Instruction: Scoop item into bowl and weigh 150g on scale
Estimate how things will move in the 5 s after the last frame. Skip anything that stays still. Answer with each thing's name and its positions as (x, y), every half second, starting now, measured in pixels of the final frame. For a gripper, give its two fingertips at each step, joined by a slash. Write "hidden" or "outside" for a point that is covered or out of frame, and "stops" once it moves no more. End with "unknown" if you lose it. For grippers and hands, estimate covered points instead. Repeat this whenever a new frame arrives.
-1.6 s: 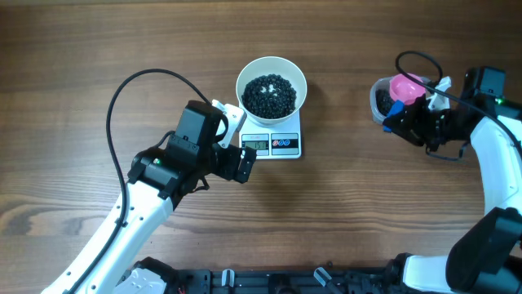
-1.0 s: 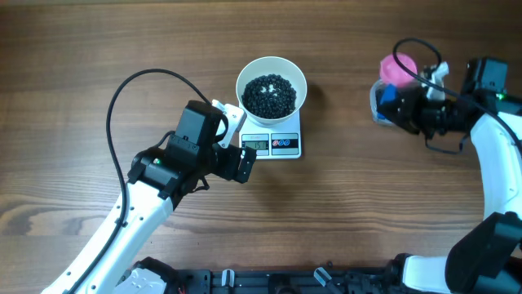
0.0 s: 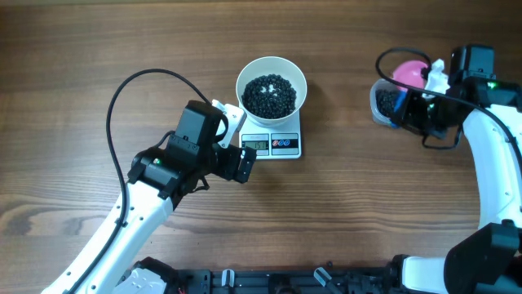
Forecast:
pink scoop with blue handle: (407, 86) (406, 96) (406, 107) (387, 98) (357, 78) (326, 57) (307, 51) (295, 56) (283, 61) (283, 51) (280, 63)
robot's right gripper: (395, 121)/(400, 123) (394, 146)/(399, 148) (399, 142)/(402, 143) (402, 134)/(405, 135) (386, 88)/(390, 88) (349, 78)/(351, 75) (324, 70)/(325, 66) (314, 64)/(315, 60) (323, 72)/(324, 68) (321, 62)/(322, 58) (321, 73)/(321, 69)

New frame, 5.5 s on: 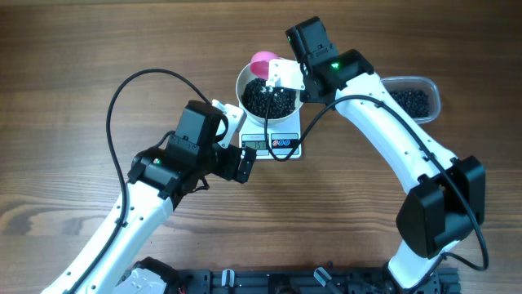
pink scoop with blue handle: (274, 69) (276, 74) (282, 84) (281, 88) (272, 91) (273, 98) (275, 99) (277, 100) (277, 90) (278, 82) (279, 77)
robot's right gripper: (314, 77)/(314, 73) (318, 87)/(318, 83) (324, 79)/(323, 76) (320, 79)/(319, 75) (311, 83)/(310, 80) (313, 94)/(312, 90) (317, 93)/(316, 90) (316, 101)/(315, 97) (312, 92)/(311, 88) (317, 85)/(316, 81) (317, 80)/(317, 77)

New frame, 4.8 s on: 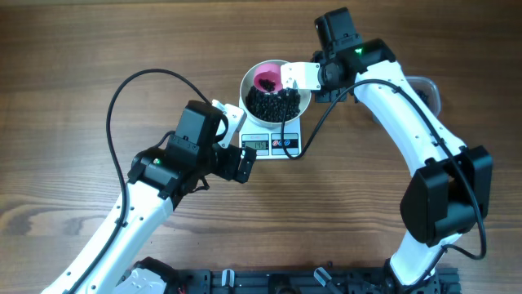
robot's right gripper: (317, 84)/(317, 81) (318, 78)/(318, 74) (323, 76)/(322, 73) (322, 72)/(322, 68) (321, 76)/(321, 72) (321, 76)/(321, 73) (321, 74)/(320, 70) stops

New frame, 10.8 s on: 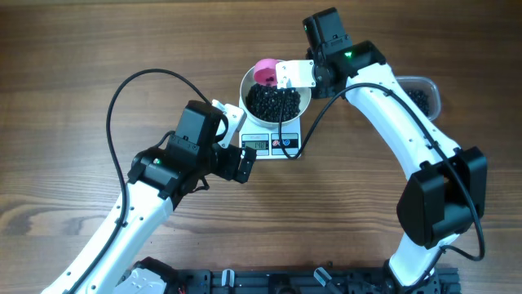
pink scoop with blue handle: (277, 75) (274, 78) (272, 81) (267, 80) (275, 80) (336, 64) (404, 76) (434, 86) (433, 87) (421, 110) (415, 107)
robot's right gripper: (317, 75)/(317, 72) (314, 82)/(313, 79) (312, 85)/(311, 81) (302, 89)/(303, 85) (302, 102)/(303, 98) (362, 94)/(365, 91) (425, 114)/(428, 113) (457, 121)/(461, 119) (455, 119)/(459, 116) (424, 131)/(457, 107) (411, 129)/(450, 108)

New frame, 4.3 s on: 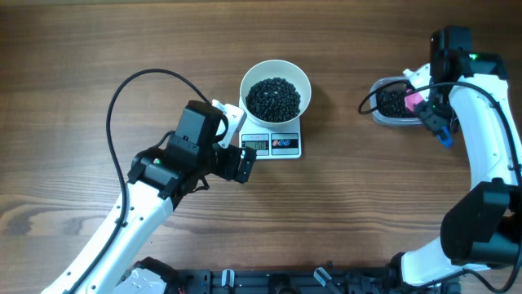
pink scoop with blue handle: (424, 113) (415, 107) stops
robot's right gripper: (433, 127)/(457, 110) (421, 132)/(458, 106) (404, 121)/(449, 106) (411, 140)/(466, 136) (407, 151)/(461, 151) (414, 124)/(471, 120) (397, 123)/(453, 112) (374, 146)/(423, 134) (372, 151)/(421, 139) (369, 155)/(415, 145) (370, 155)/(417, 145)

